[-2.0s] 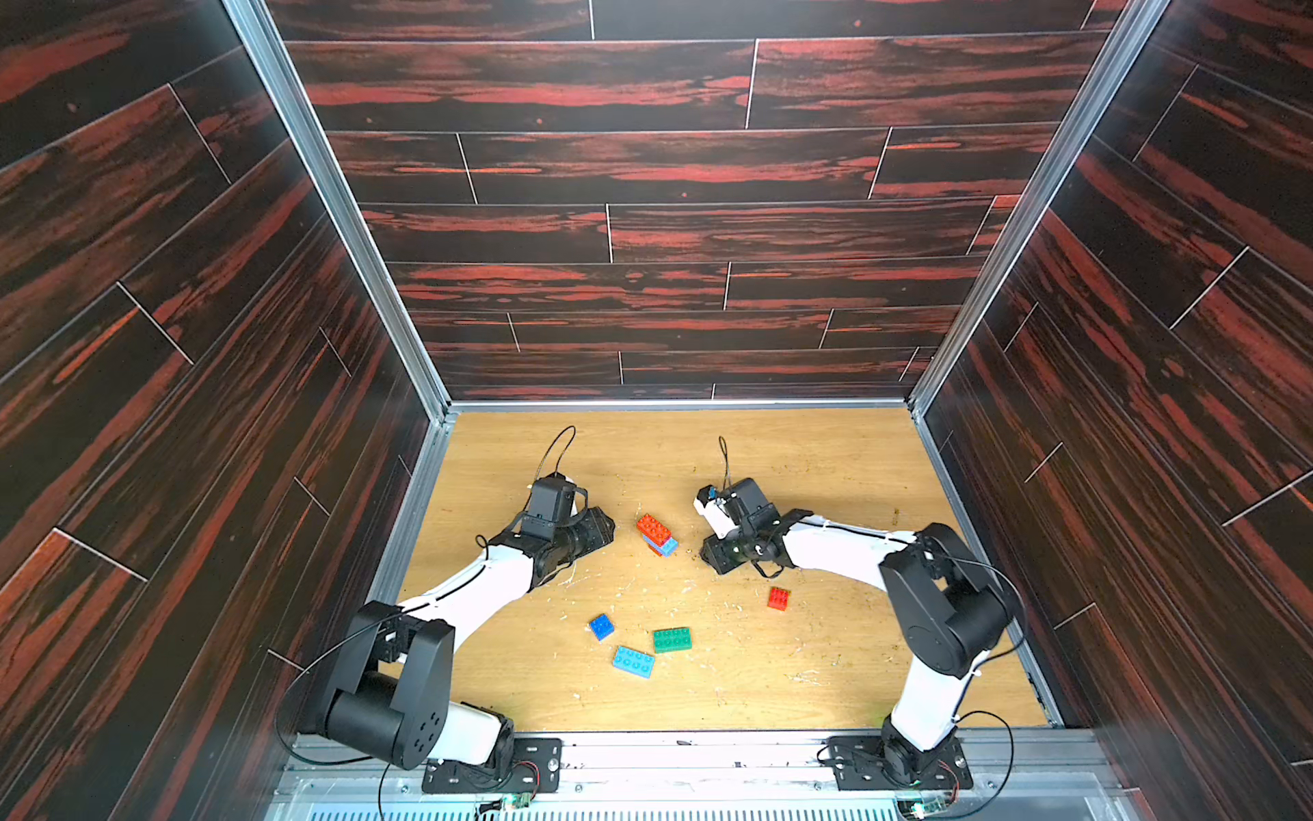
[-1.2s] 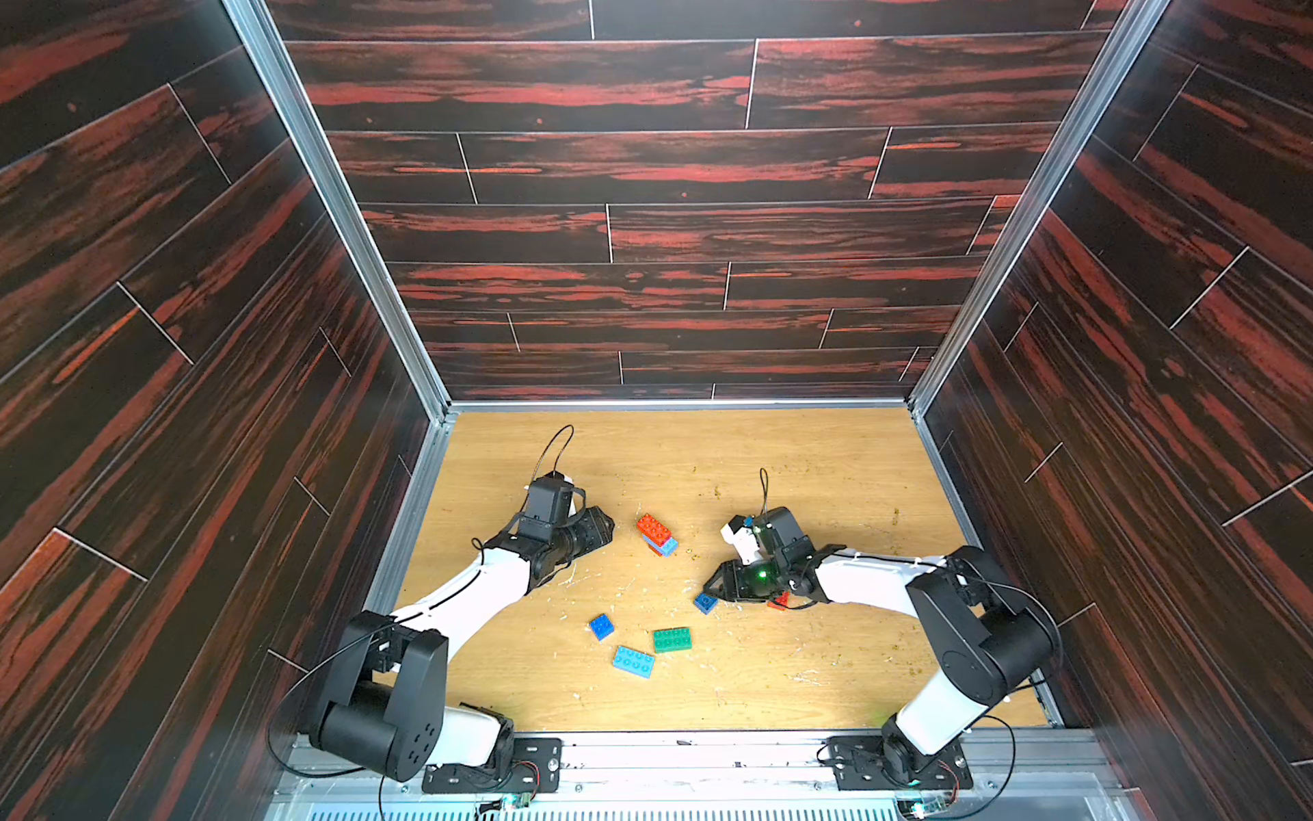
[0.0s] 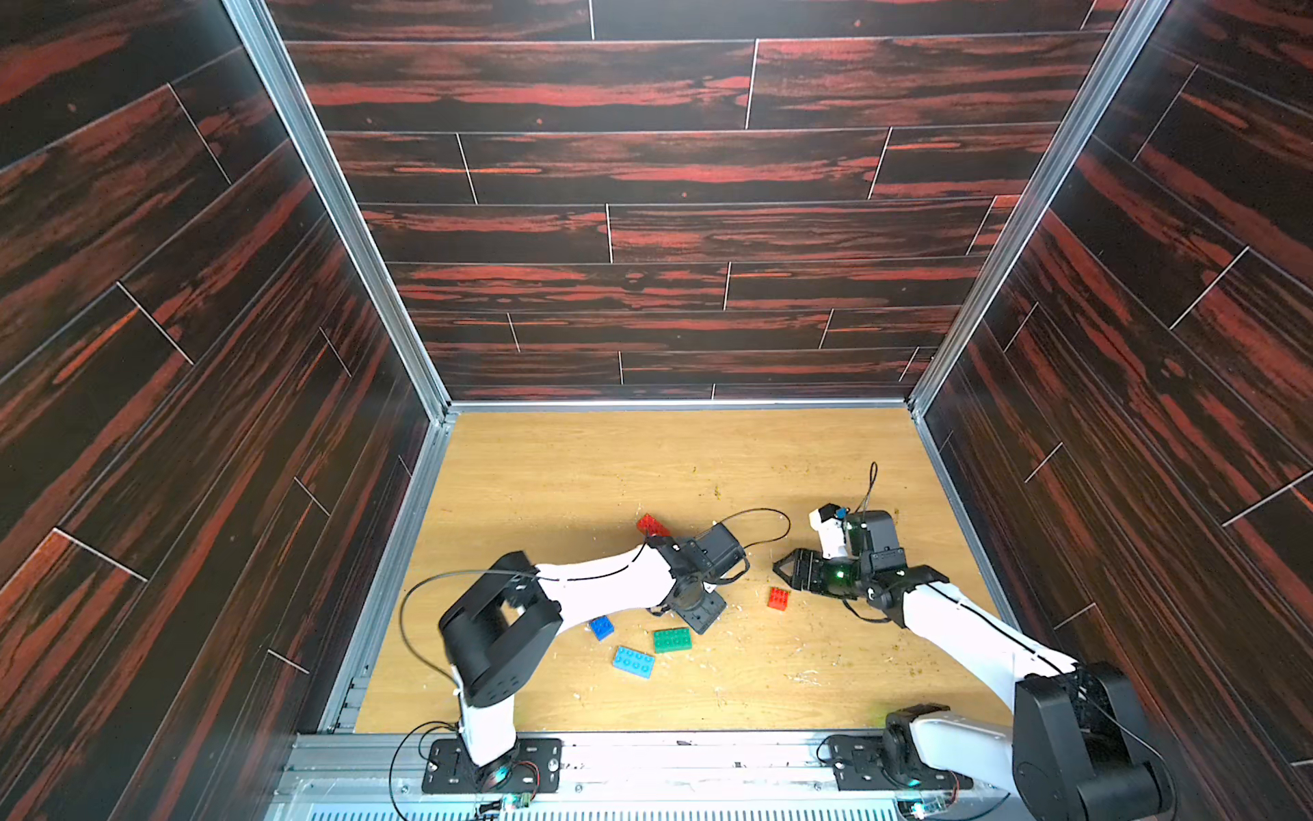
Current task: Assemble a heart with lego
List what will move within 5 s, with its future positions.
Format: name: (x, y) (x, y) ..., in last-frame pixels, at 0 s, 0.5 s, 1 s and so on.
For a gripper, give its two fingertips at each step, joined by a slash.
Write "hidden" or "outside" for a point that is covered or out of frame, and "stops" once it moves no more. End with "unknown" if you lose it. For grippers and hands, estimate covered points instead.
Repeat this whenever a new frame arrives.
small blue lego brick: hidden hidden hidden (732, 493) (764, 491) (768, 502) (768, 507) (756, 508) (726, 511) hidden hidden
robot's left gripper: (683, 593)/(708, 617) (700, 596)/(717, 614) (703, 596)/(716, 608) (714, 499)/(731, 507) (756, 490)/(769, 502) (761, 501)/(772, 515) (758, 504)/(769, 519) (729, 501)/(757, 534) (617, 496)/(649, 495) (618, 513)/(646, 506) (633, 516)/(654, 512)
robot's right gripper: (774, 568)/(798, 573) (774, 571)/(798, 576) (774, 566)/(801, 571) (782, 524)/(782, 550) (773, 487)/(756, 519) (772, 484)/(758, 509) (766, 491)/(758, 505) (761, 467)/(758, 478) (717, 501)/(729, 498) (675, 550)/(685, 539) (663, 547)/(672, 535)

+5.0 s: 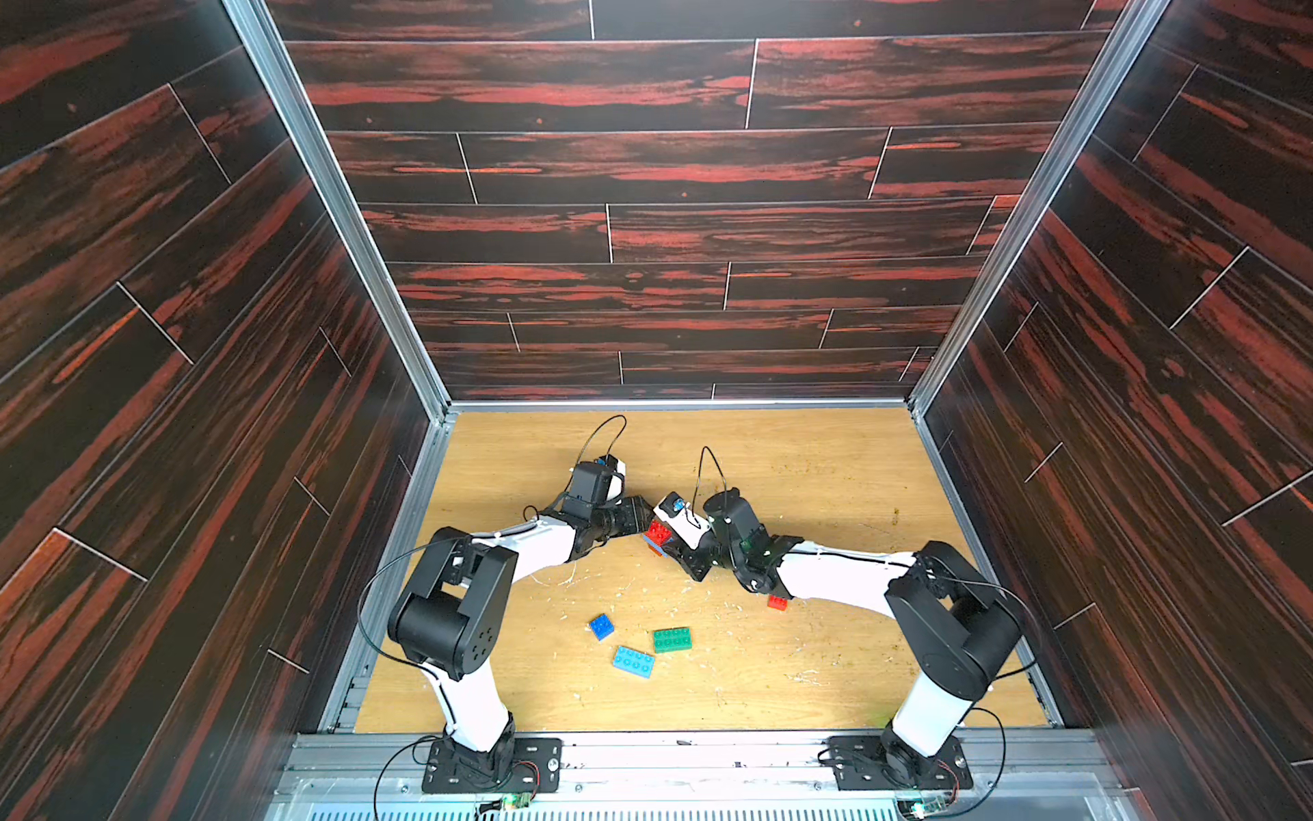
robot's left gripper: (633, 516)/(654, 512) (639, 521)/(655, 517) (645, 524)/(659, 520) (647, 520)/(660, 518) (644, 517)/(657, 515) (650, 534)/(663, 532) (645, 535)/(661, 533) (623, 532)/(643, 528) (618, 536)/(639, 533) (617, 536)/(639, 533) (666, 553)/(692, 557)
robot's right gripper: (663, 547)/(672, 535) (661, 544)/(671, 532) (663, 544)/(671, 531) (662, 541)/(669, 528) (658, 537)/(666, 524) (658, 541)/(670, 523) (693, 527)/(710, 515) (707, 606)/(737, 594) (704, 597)/(729, 588) (708, 597)/(724, 591) (712, 553)/(725, 557)

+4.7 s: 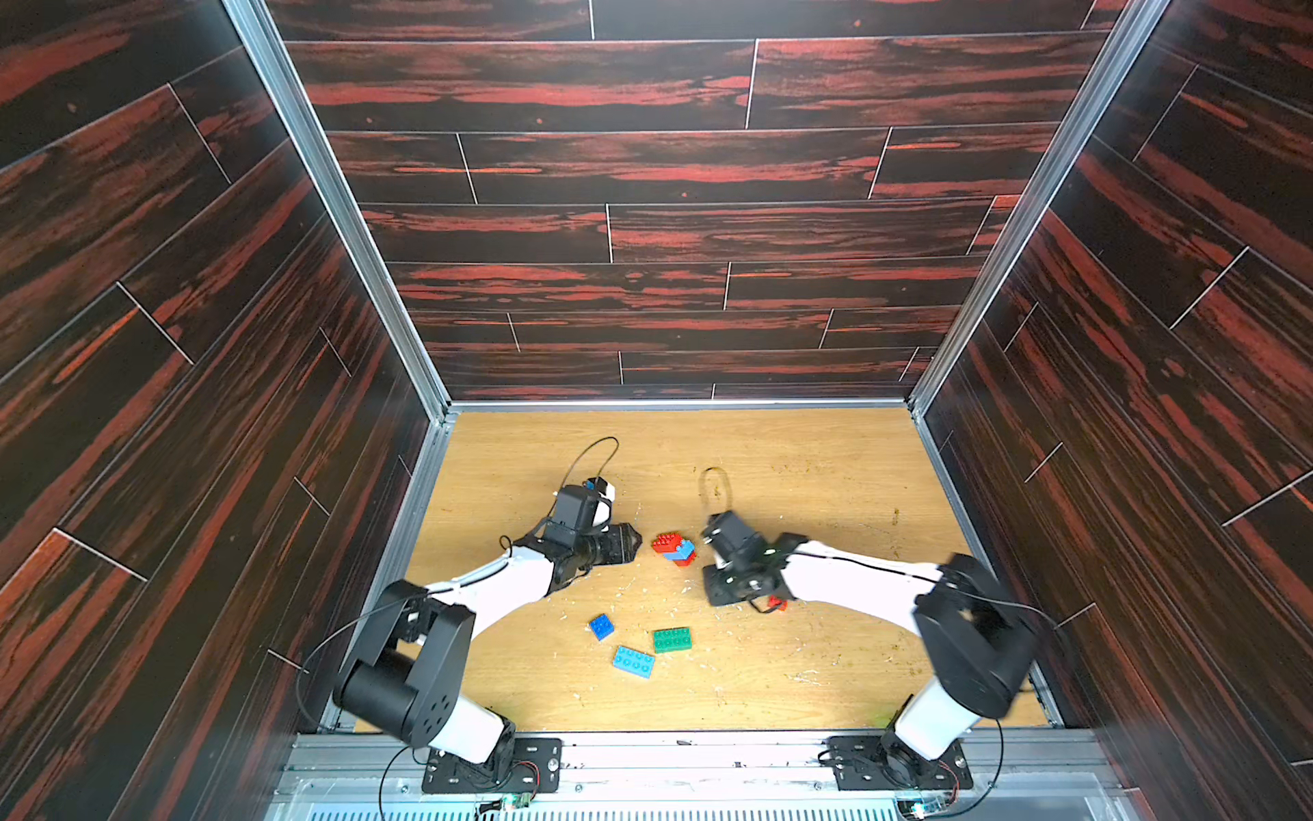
small blue lego brick: hidden (712, 544) (714, 538) (709, 530) (697, 525) hidden hidden hidden (710, 585) hidden hidden
robot's left gripper: (619, 542)/(642, 541) (687, 556)/(713, 561) (701, 540)/(725, 545) (713, 533)/(724, 536) (693, 541)/(704, 551) (703, 576)/(707, 588) (703, 583)/(713, 621) (672, 544)/(704, 576) (611, 522)/(648, 522) stops
robot's right gripper: (708, 590)/(723, 587) (710, 538)/(721, 544) (711, 530)/(720, 538) (715, 524)/(725, 534) (778, 512)/(805, 531) (827, 524)/(856, 548) (824, 526)/(853, 548) (793, 536)/(825, 544) (701, 583)/(727, 564) (706, 593)/(725, 578) (708, 591)/(720, 581)

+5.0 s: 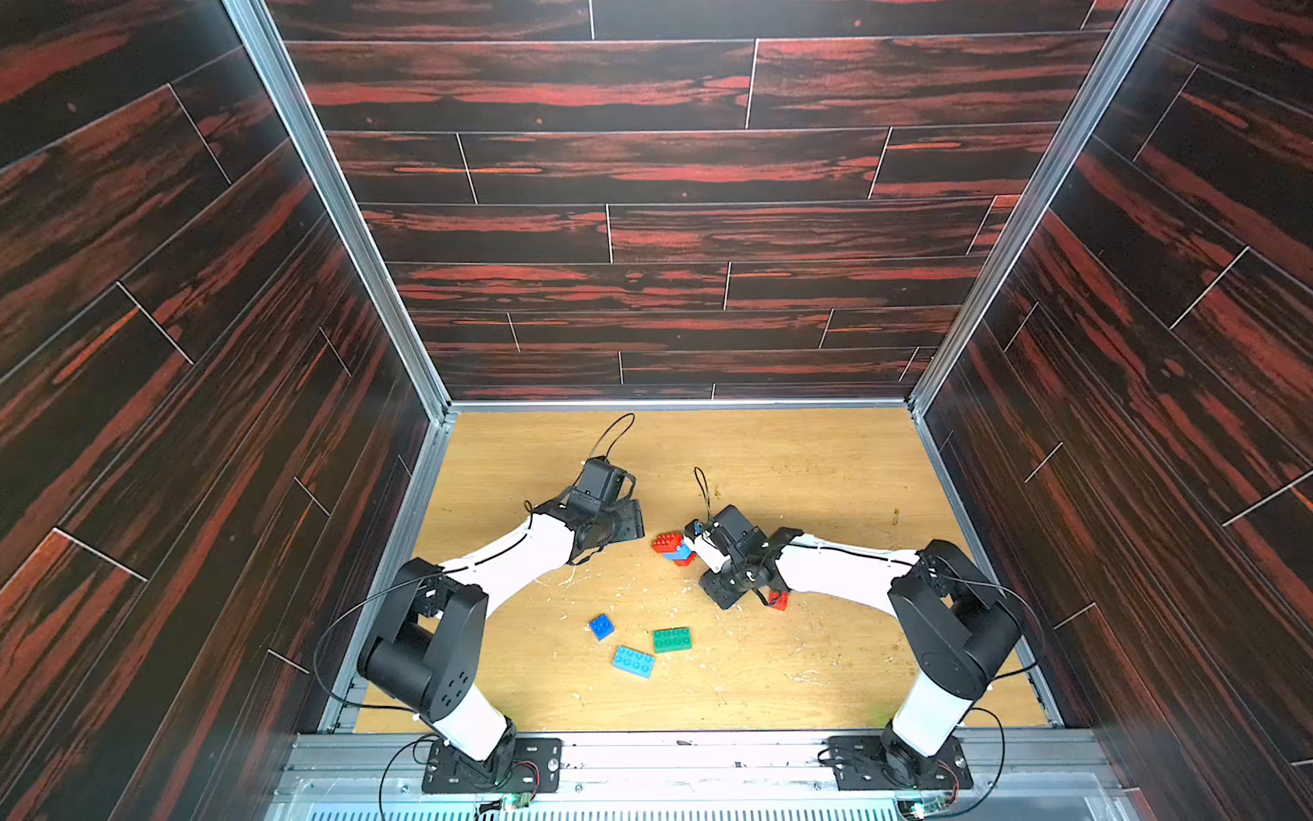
robot's left gripper: (608, 525)/(640, 519) (607, 521)/(638, 515) (605, 523)/(636, 515) (609, 524)/(639, 517) (625, 526)/(653, 519) (651, 534)/(675, 527) (659, 538)/(681, 532) stops
robot's right gripper: (708, 591)/(720, 581) (694, 544)/(706, 533) (682, 549)/(692, 537) (689, 557)/(700, 545) (701, 573)/(712, 562) (698, 568)/(709, 556) (698, 570)/(708, 559) (697, 569)/(708, 558) (694, 567)/(718, 543) stops

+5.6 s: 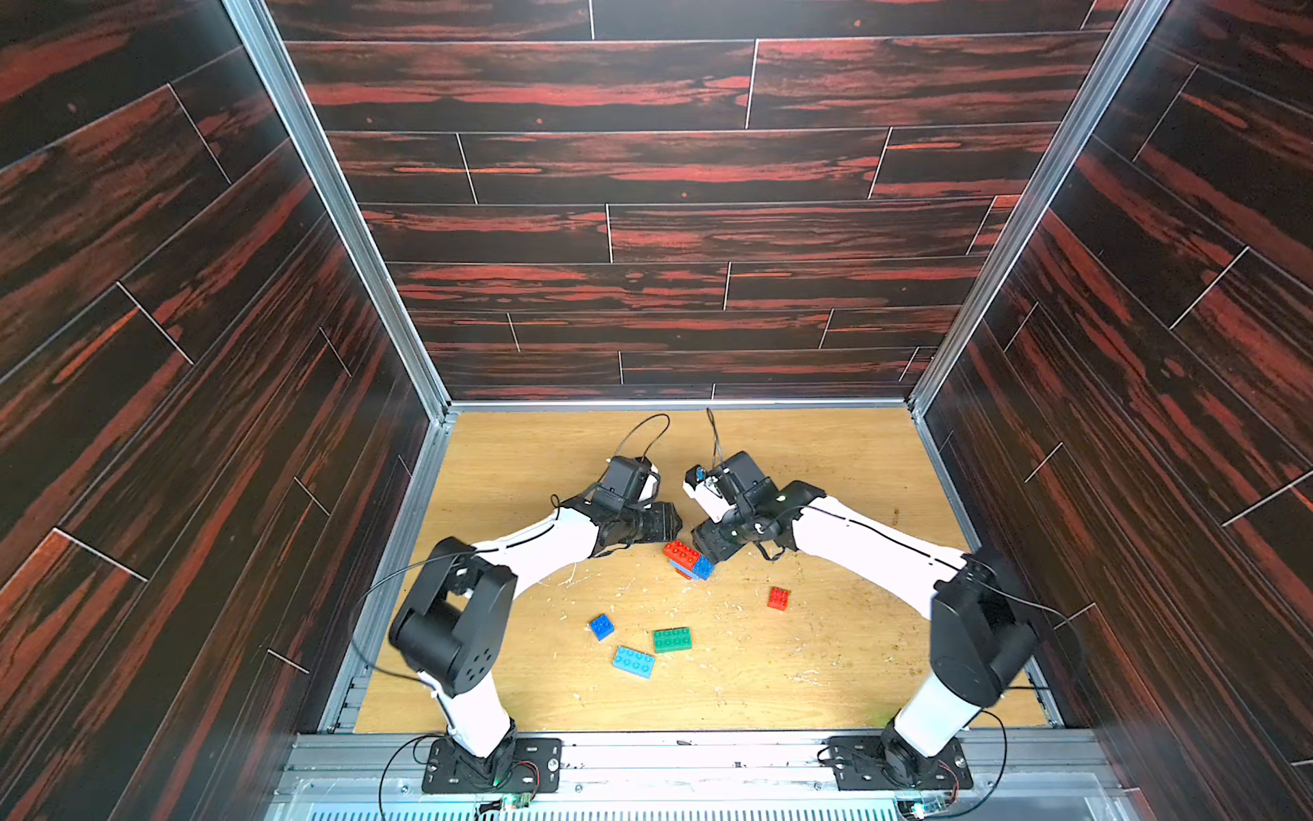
green lego brick: (671, 638) (671, 636) (671, 632) (668, 621) (664, 571) (679, 547) stops
robot's left gripper: (656, 527)/(682, 525) (590, 528)/(621, 520) (573, 543)/(605, 534) (569, 544)/(601, 534) (582, 525)/(612, 514) (597, 524)/(625, 512) stops
robot's right gripper: (696, 545)/(722, 525) (673, 637)/(692, 603) (673, 658)/(687, 620) (675, 640)/(681, 624) (667, 550)/(678, 538) stops

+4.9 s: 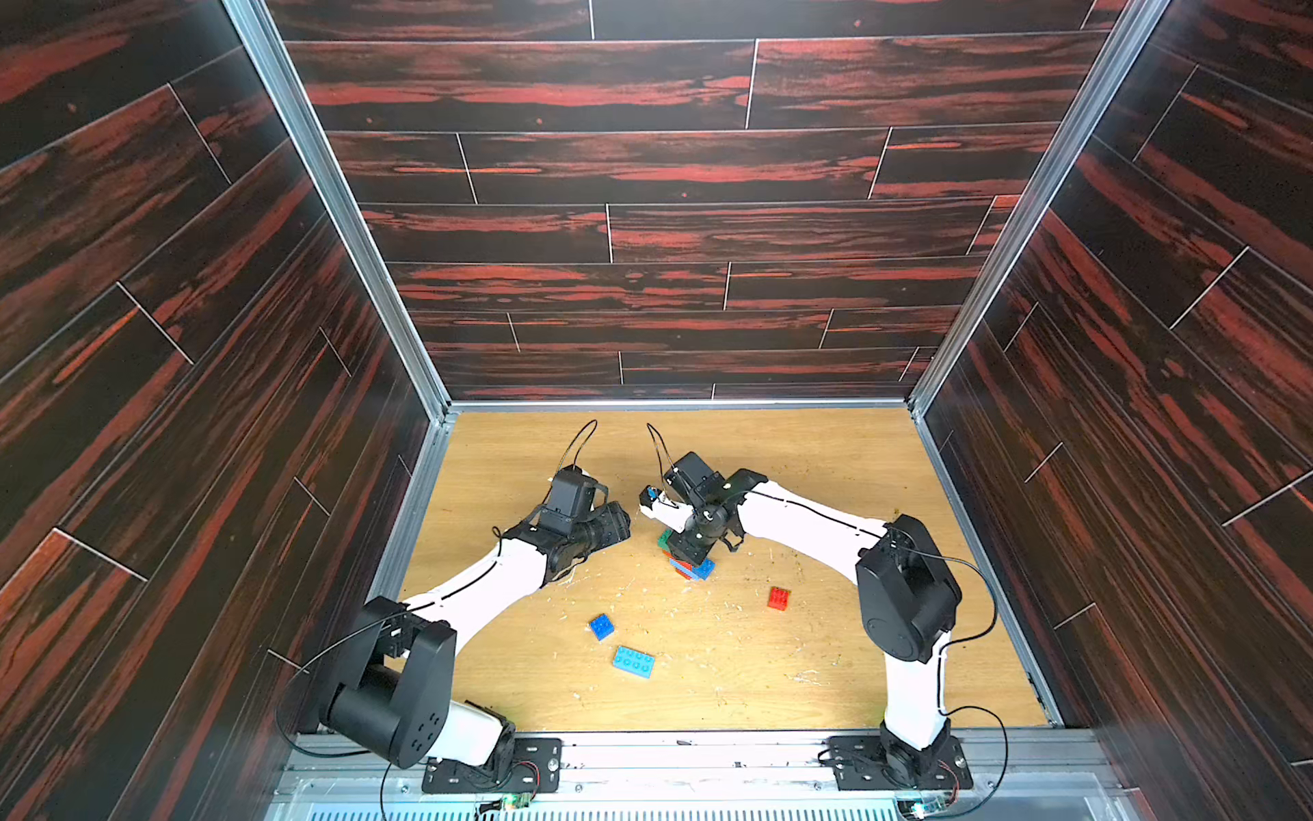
robot's left gripper: (599, 531)/(628, 519) (603, 531)/(633, 519) (613, 532)/(643, 519) (638, 539)/(669, 533) (646, 541)/(677, 540) stops
robot's right gripper: (675, 555)/(685, 541) (673, 560)/(687, 541) (681, 543)/(702, 524) (694, 555)/(718, 546) stops

